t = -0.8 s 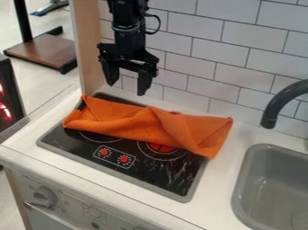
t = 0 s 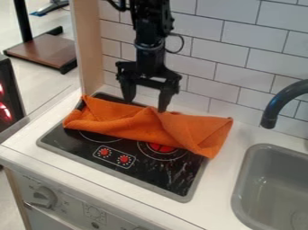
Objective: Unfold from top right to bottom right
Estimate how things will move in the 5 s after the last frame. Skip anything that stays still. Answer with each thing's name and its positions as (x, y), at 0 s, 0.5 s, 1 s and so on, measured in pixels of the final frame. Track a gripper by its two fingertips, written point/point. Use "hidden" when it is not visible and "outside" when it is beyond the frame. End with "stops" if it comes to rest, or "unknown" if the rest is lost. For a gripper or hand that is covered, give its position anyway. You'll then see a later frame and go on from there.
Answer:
orange cloth: (152, 125) (152, 125) (152, 125) (152, 125) (152, 125) (151, 125) (150, 125) (149, 124) (145, 129) (145, 139) (145, 140)
black robot gripper: (128, 102)/(161, 112) (155, 88)/(190, 96) (163, 89)/(199, 97) (161, 101)/(196, 110) (159, 115)/(193, 125) (167, 119)/(184, 123) (167, 120)/(180, 121) (164, 122)/(174, 122) (152, 146)/(162, 145) (142, 182)/(152, 179) (138, 177)/(157, 178)

